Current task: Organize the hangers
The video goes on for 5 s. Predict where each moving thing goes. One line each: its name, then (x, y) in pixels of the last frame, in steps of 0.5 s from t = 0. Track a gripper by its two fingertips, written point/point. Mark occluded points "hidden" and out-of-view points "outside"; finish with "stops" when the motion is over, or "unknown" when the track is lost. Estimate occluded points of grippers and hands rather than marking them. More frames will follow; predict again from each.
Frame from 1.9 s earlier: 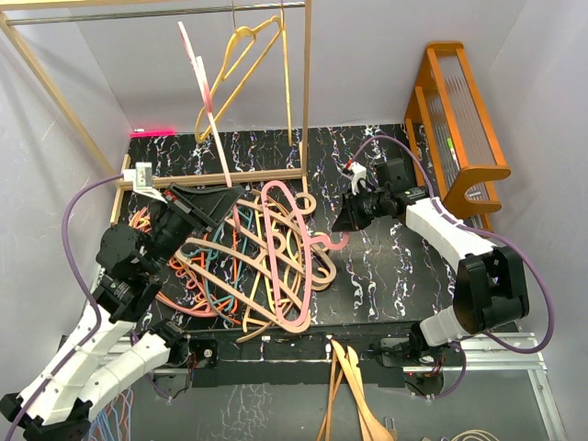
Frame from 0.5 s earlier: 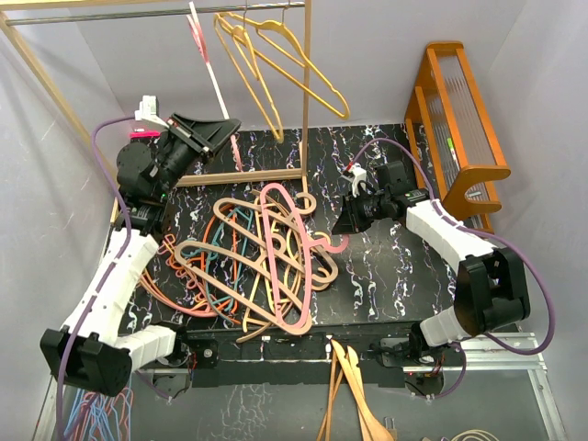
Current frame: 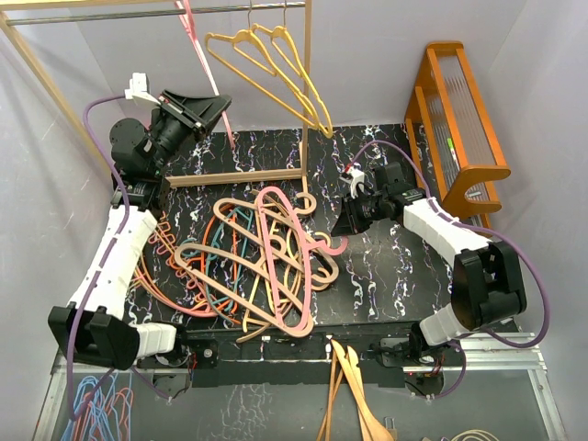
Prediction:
pink plastic hanger: (206, 70) (202, 58) (201, 58) (193, 61) (191, 63) (189, 65) (186, 67) stops
pink plastic hanger: (290, 259) (290, 260) (291, 262) (291, 266) (290, 251) (288, 235) (286, 225) (283, 225) (279, 225) (238, 216) (220, 201)
yellow hanger with metal hook: (265, 74) (252, 66) (257, 66) (254, 68) stops
yellow hanger with metal hook: (294, 75) (289, 67) (288, 64) (287, 65) (285, 66) stops
beige plastic hanger: (247, 283) (247, 285) (249, 289) (254, 298) (256, 299) stops
left gripper: (231, 96)/(228, 104) (226, 82)/(223, 89) (224, 77)/(222, 85) (218, 82)/(221, 93) (231, 142)/(253, 159) (244, 201)/(285, 226) (256, 241)/(307, 270) (263, 248)/(308, 274) (261, 258)/(289, 272) (234, 258)/(247, 262) (230, 242)/(231, 248)
right gripper: (331, 234)/(341, 237) (330, 235)/(341, 238) (329, 237)/(341, 239) (328, 237)/(339, 239) (326, 223)/(337, 226) (324, 210)/(334, 214) (323, 202)/(332, 206) (321, 202)/(330, 206) (316, 204)/(326, 207) (308, 190)/(325, 197) (309, 182)/(314, 190)

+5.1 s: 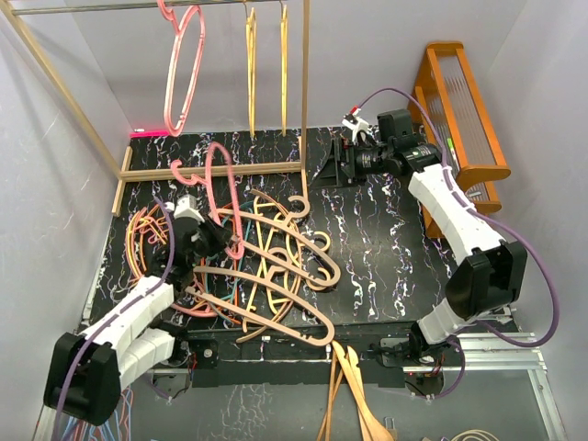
pink plastic hanger: (219, 197) (203, 159) (165, 133) (158, 112) (160, 90) (162, 69) (157, 64) (158, 63) stops
left gripper: (231, 237)/(230, 243) (202, 201)/(200, 208) (171, 182)/(169, 191) (162, 160)/(161, 169) (160, 136)/(158, 144) (157, 111)/(155, 119) (156, 105)/(154, 113) (158, 105)/(156, 113) stops
right gripper: (311, 181)/(311, 188) (319, 186)/(314, 195) (324, 191)/(317, 200) (326, 194)/(320, 203) (328, 197)/(322, 206) (330, 199)/(324, 209) (327, 196)/(321, 206) (342, 160)/(331, 177) (331, 128)/(321, 150) (311, 130)/(303, 155) (292, 135)/(287, 162)

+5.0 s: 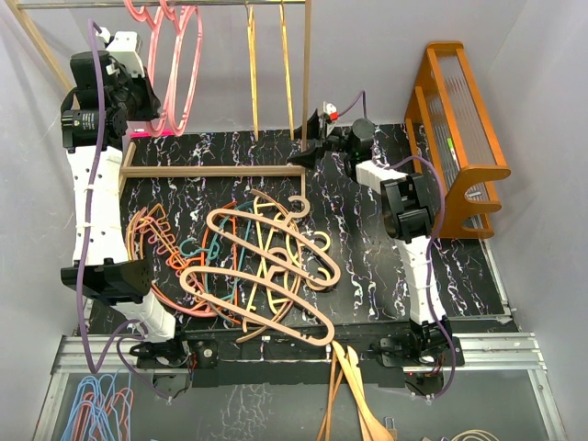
pink plastic hanger: (184, 68) (177, 75) (182, 76) (183, 78) (186, 79) (188, 80) (191, 79) (199, 76) (205, 72) (209, 78) (200, 82)
pink plastic hanger: (161, 67) (157, 73) (159, 74) (164, 77) (162, 77) (154, 73) (172, 72) (180, 67) (180, 61) (174, 64) (166, 85)
yellow hanger with metal hook: (253, 71) (250, 81) (251, 84) (254, 85) (260, 88) (262, 92) (252, 91) (255, 86) (256, 79) (254, 90) (254, 96)
yellow hanger with metal hook: (287, 70) (282, 81) (284, 85) (288, 87) (295, 90) (297, 94) (286, 95) (290, 91) (293, 85) (288, 94) (286, 100)
wooden clothes rack: (187, 87) (187, 94) (187, 95) (190, 96) (194, 97) (198, 98) (197, 97) (198, 95) (199, 92) (198, 96) (196, 99)
left gripper: (161, 107)/(159, 115) (158, 112)/(156, 120) (159, 114)/(157, 122) (165, 116)/(163, 124) (165, 118)/(163, 126) (160, 117)/(158, 125) (167, 111)/(164, 120) (168, 109)/(165, 118) (165, 108)/(163, 117) (160, 110)/(156, 120) (155, 137)/(151, 148)
right gripper: (292, 134)/(287, 161) (288, 154)/(292, 175) (288, 160)/(291, 167) (291, 162)/(293, 168) (294, 165)/(296, 173) (295, 171)/(298, 180) (292, 173)/(293, 182) (292, 172)/(293, 182) (292, 172)/(292, 181) (295, 161)/(299, 177) (307, 142)/(314, 170)

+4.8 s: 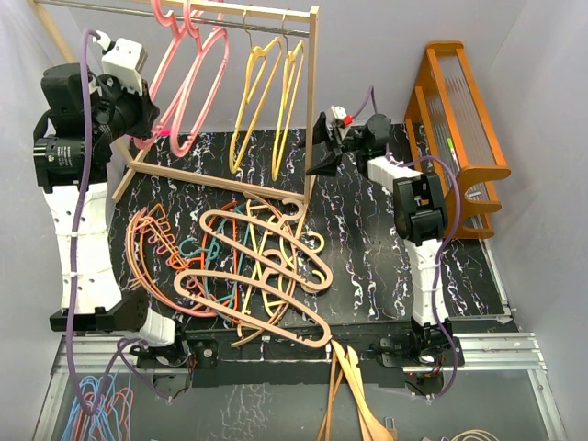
pink plastic hanger: (197, 85) (204, 79) (201, 80) (200, 80) (202, 81) (204, 82) (203, 81) (203, 81) (201, 81) (205, 80) (208, 78)
pink plastic hanger: (173, 74) (156, 103) (146, 154) (142, 192) (146, 193) (143, 190) (137, 187) (134, 189) (135, 194) (135, 195) (151, 202)
yellow hanger with metal hook: (254, 98) (254, 92) (254, 94) (254, 95) (254, 95) (256, 95) (256, 95) (254, 95) (255, 95) (256, 90) (258, 85)
yellow hanger with metal hook: (288, 103) (285, 96) (285, 98) (286, 99) (287, 99) (288, 99) (288, 99) (286, 99) (288, 100) (289, 95) (292, 89)
left gripper: (158, 119)/(153, 131) (150, 163)/(147, 172) (151, 211)/(148, 219) (154, 243)/(150, 251) (157, 243)/(153, 250) (157, 241)/(153, 248) (154, 239)/(150, 247) (153, 240)/(149, 247) (153, 239)/(149, 247) (153, 239)/(149, 246) (164, 243)/(160, 250)
right gripper: (299, 144)/(306, 172) (321, 140)/(326, 167) (337, 164)/(341, 181) (351, 183)/(355, 191) (369, 161)/(372, 178) (398, 130)/(394, 163) (354, 164)/(358, 196) (320, 176)/(328, 202) (301, 167)/(308, 189) (302, 158)/(307, 179) (312, 157)/(315, 180)

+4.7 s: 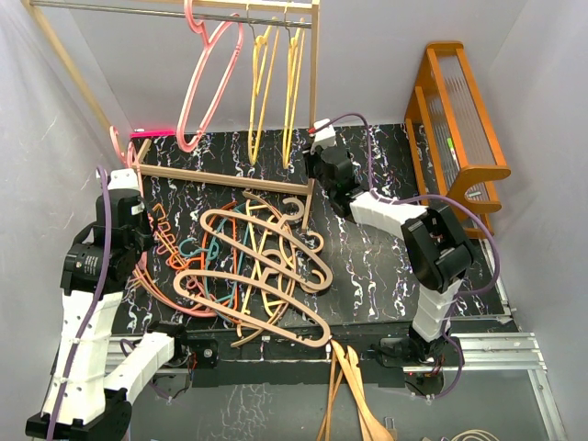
pink plastic hanger: (134, 195) (165, 209) (197, 223) (226, 235) (246, 235) (246, 238) (246, 241) (249, 237) (249, 218) (249, 213) (247, 212)
yellow hanger with metal hook: (260, 86) (256, 84) (252, 82) (250, 80) (258, 75) stops
yellow hanger with metal hook: (293, 90) (291, 87) (289, 85) (288, 82) (294, 76) (294, 79) (290, 76) (288, 78) (296, 78) stops
beige plastic hanger: (270, 244) (273, 245) (275, 246) (283, 249) (313, 266) (314, 266) (316, 273) (321, 289) stops
beige plastic hanger: (254, 301) (255, 302) (255, 302) (257, 303) (264, 309) stops
pale yellow plastic hanger: (275, 258) (276, 258) (277, 259) (282, 260) (301, 267) stops
teal plastic hanger: (220, 259) (223, 260) (226, 262) (229, 263) (236, 264) stops
left gripper: (153, 239)/(149, 246) (174, 246)/(170, 253) (195, 253)/(192, 259) (214, 259)/(212, 265) (227, 261)/(224, 266) (228, 263)/(225, 268) (227, 261)/(225, 267) (222, 255)/(223, 266) (206, 229)/(219, 262) (197, 207)/(210, 246) (198, 210)/(207, 237)
right gripper: (304, 156)/(309, 176) (319, 158)/(320, 183) (333, 160)/(331, 189) (337, 165)/(332, 198) (292, 185)/(290, 219) (268, 199)/(267, 215) (256, 206)/(261, 221) (262, 212)/(266, 222) (270, 203)/(273, 213) stops

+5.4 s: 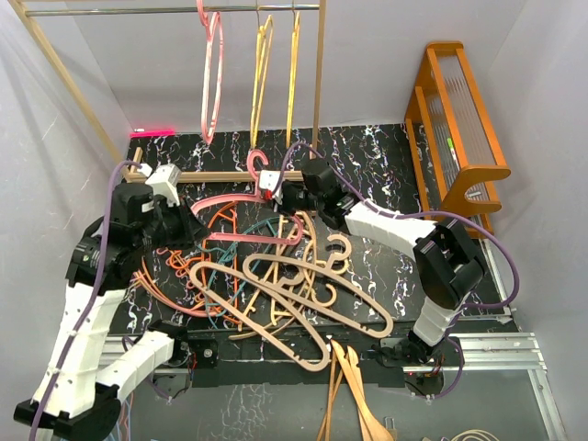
pink plastic hanger: (243, 211) (175, 199) (139, 155) (157, 80) (162, 54) (180, 75) (194, 74) (191, 75) (196, 74) stops
beige plastic hanger: (321, 289) (322, 274) (322, 274) (322, 274) (322, 274) (322, 274) (322, 274) (322, 274) (322, 274) (323, 274) (327, 276)
beige plastic hanger: (263, 310) (251, 299) stops
pale yellow plastic hanger: (295, 266) (257, 250) stops
teal plastic hanger: (234, 264) (215, 266) stops
left gripper: (204, 223)/(210, 235) (161, 226)/(158, 235) (126, 209)/(124, 219) (143, 130)/(140, 139) (151, 97)/(149, 107) (169, 121)/(167, 131) (174, 202)/(189, 241) (197, 218)/(211, 261) (202, 211)/(217, 252) (207, 207)/(220, 249) (210, 203)/(221, 244)
right gripper: (267, 199)/(271, 209) (276, 180)/(272, 208) (296, 195)/(292, 219) (311, 204)/(312, 226) (311, 204)/(312, 226) (312, 207)/(315, 230) (327, 219)/(342, 240) (354, 241)/(374, 257) (351, 241)/(367, 255) (342, 239)/(352, 249) (336, 235)/(342, 242)

